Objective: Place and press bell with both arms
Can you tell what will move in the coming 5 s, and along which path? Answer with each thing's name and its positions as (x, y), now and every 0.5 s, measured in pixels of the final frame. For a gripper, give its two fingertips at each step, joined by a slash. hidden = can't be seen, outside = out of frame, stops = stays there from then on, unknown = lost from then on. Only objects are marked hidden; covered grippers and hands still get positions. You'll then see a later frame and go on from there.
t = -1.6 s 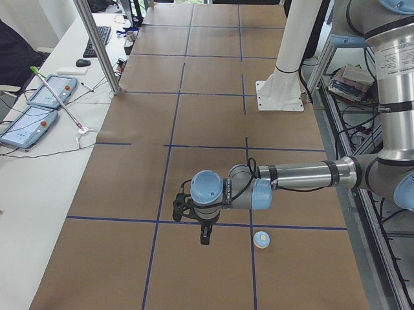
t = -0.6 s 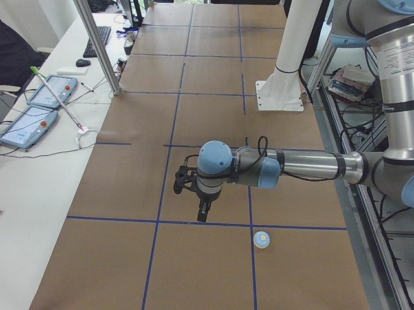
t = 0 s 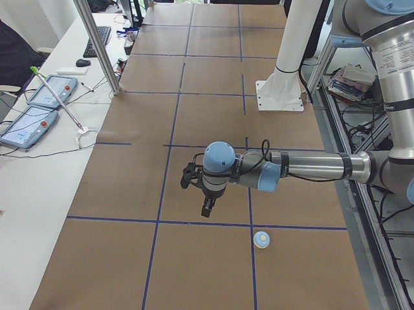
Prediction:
small blue bell: (261, 240) (261, 240) (261, 240) (261, 240) (263, 240) (262, 235) (240, 200) (215, 158) (203, 121) (193, 101) (183, 96)
robot's left gripper: (207, 213)/(215, 192) (229, 228)/(236, 208) (246, 243)/(252, 223) (256, 248)/(261, 228) (261, 247)/(264, 230) (262, 243)/(265, 229) (238, 206)/(240, 192) (216, 164)/(216, 153) (202, 123)/(201, 114) (193, 100)/(191, 93) (181, 96)/(179, 90)

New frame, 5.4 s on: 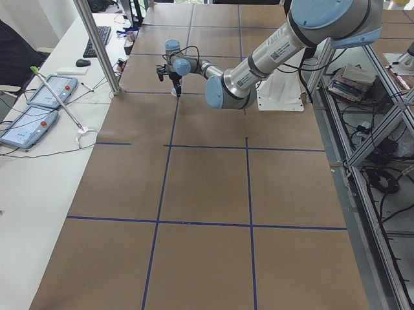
robot's left gripper: (179, 97)/(177, 91) (179, 95)/(176, 85) (173, 90)/(172, 80) (168, 107)/(171, 96) (162, 148)/(170, 134) (171, 204)/(179, 185) (199, 227)/(202, 203) (203, 224)/(206, 200) stops
robot's right gripper: (216, 7)/(215, 3) (216, 7)/(215, 3) (216, 7)/(215, 3) (216, 7)/(214, 3) (213, 7)/(212, 3) (203, 11)/(201, 8) (194, 29)/(191, 25) (186, 58)/(185, 52) (172, 82)/(172, 79) (172, 89)/(172, 89) (172, 93)/(172, 93)

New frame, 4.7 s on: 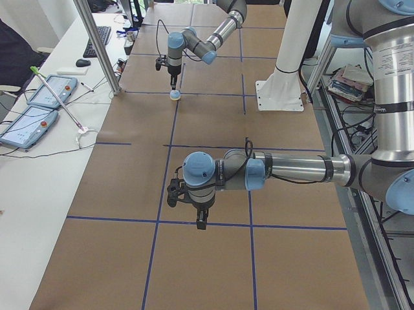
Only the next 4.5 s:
robot's left gripper: (203, 224)/(206, 200) (203, 224)/(206, 200) (203, 223)/(206, 200) (203, 224)/(206, 200) (203, 224)/(205, 201) (203, 224)/(205, 200) (204, 227)/(207, 204) (211, 232)/(212, 208) stops
robot's right gripper: (172, 91)/(172, 91) (173, 93)/(173, 93) (171, 92)/(171, 92) (169, 87)/(169, 87) (170, 68)/(171, 62) (183, 36)/(181, 30) (202, 18)/(199, 13) (215, 8)/(214, 3) stops

